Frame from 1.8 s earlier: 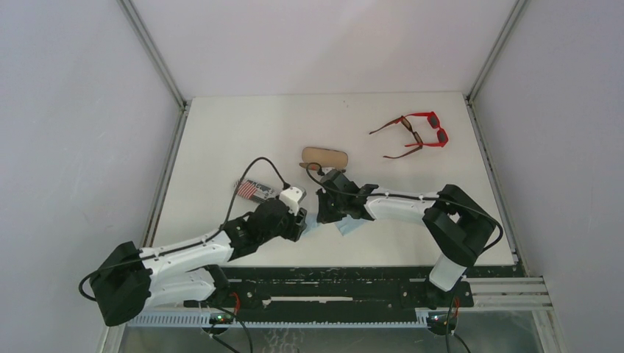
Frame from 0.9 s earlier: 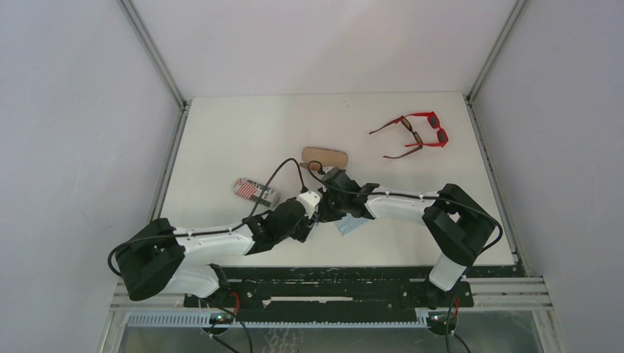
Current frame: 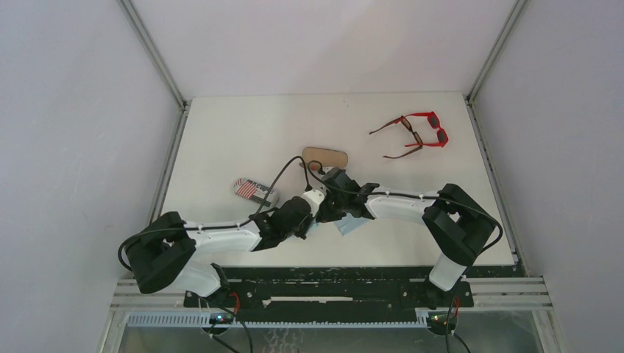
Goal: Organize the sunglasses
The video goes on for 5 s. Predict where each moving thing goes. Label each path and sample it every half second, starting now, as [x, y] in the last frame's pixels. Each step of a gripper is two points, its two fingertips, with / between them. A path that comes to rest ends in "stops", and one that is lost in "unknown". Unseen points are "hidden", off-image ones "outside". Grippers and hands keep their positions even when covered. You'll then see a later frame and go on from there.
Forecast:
light blue cleaning cloth: [307, 225] [307, 225] [308, 225] [306, 226] [303, 228] [302, 226] [301, 225] [304, 223] [309, 220] [325, 222] [338, 224]
left gripper: [305, 238]/[311, 229] [306, 239]/[310, 231] [305, 238]/[309, 231] [302, 238]/[306, 232] [298, 236]/[301, 233] [295, 235]/[298, 232] [293, 234]/[296, 231] [293, 232]/[296, 229] [292, 232]/[297, 227] [297, 238]/[311, 221] [305, 243]/[322, 225]
right gripper: [317, 220]/[321, 222] [317, 220]/[321, 222] [319, 220]/[325, 223] [321, 220]/[330, 226] [320, 219]/[331, 229] [315, 222]/[327, 231] [313, 223]/[326, 230] [317, 222]/[329, 229] [323, 218]/[335, 226] [334, 217]/[343, 223] [342, 218]/[349, 223]

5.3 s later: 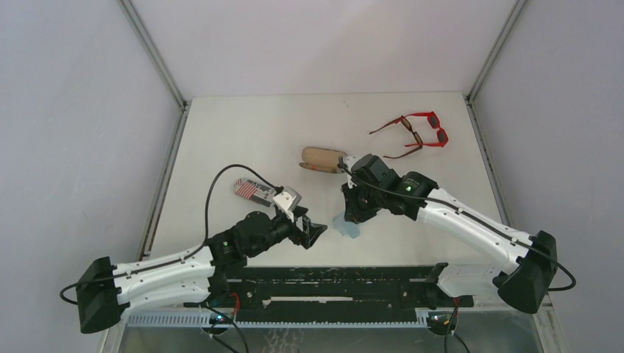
left gripper: [309, 246]/[327, 227] [316, 242]/[331, 221] [321, 241]/[336, 219] [322, 243]/[337, 222] [321, 244]/[337, 223] [321, 245]/[337, 223] [318, 248]/[334, 226] [314, 252]/[329, 230] [314, 253]/[329, 232] [318, 251]/[332, 231] [320, 251]/[333, 230]

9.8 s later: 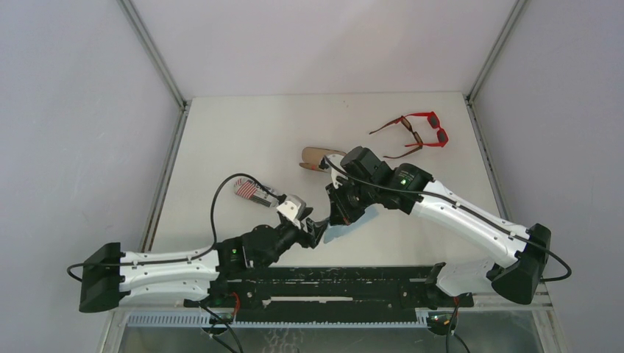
light blue cleaning cloth: [334, 230] [334, 232] [333, 232] [332, 231] [332, 231] [331, 230] [327, 228] [323, 225] [316, 229] [310, 235] [310, 227]
left gripper: [315, 246]/[329, 220] [312, 244]/[328, 219] [312, 243]/[327, 219] [311, 244]/[325, 220] [309, 244]/[322, 223] [308, 241]/[320, 223] [304, 235]/[314, 222] [301, 229]/[309, 220] [297, 236]/[300, 231] [288, 249]/[291, 245] [293, 234]/[296, 230]

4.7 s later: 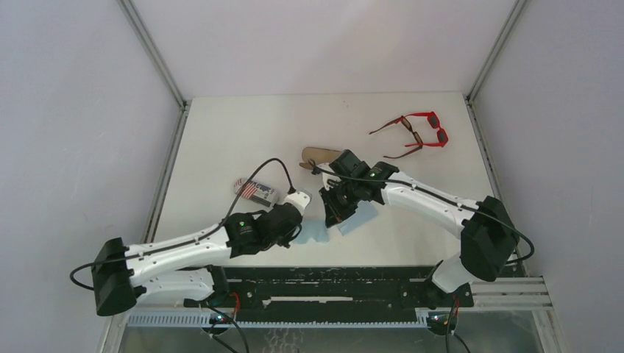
left gripper: [288, 247]/[291, 243] [297, 227]/[299, 223] [304, 211]/[307, 207] [304, 211]/[307, 207] [301, 215]/[304, 211] [298, 220]/[301, 216] [295, 225]/[299, 216] [294, 231]/[305, 205] [300, 231]/[312, 206] stops
right gripper: [326, 225]/[330, 226] [328, 214]/[332, 216] [330, 205]/[333, 207] [330, 206]/[332, 208] [329, 209]/[332, 211] [326, 212]/[329, 214] [325, 218]/[328, 220] [323, 218]/[327, 220] [323, 214]/[327, 216] stops

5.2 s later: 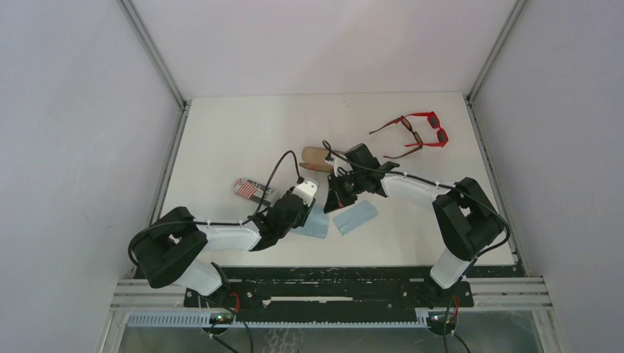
left gripper: [302, 225]/[314, 202] [299, 223]/[307, 206] [298, 224]/[304, 211] [298, 225]/[302, 215] [298, 225]/[302, 218] [301, 224]/[304, 221] [297, 219]/[300, 217] [294, 213]/[297, 211] [300, 202]/[303, 200] stops
right gripper: [324, 211]/[327, 213] [324, 211]/[327, 213] [324, 211]/[327, 213] [324, 211]/[327, 213] [327, 209]/[332, 213] [334, 203]/[344, 211] [327, 202]/[340, 214] [315, 213]/[325, 230] [323, 205]/[333, 221] [328, 202]/[339, 217] [330, 205]/[341, 220]

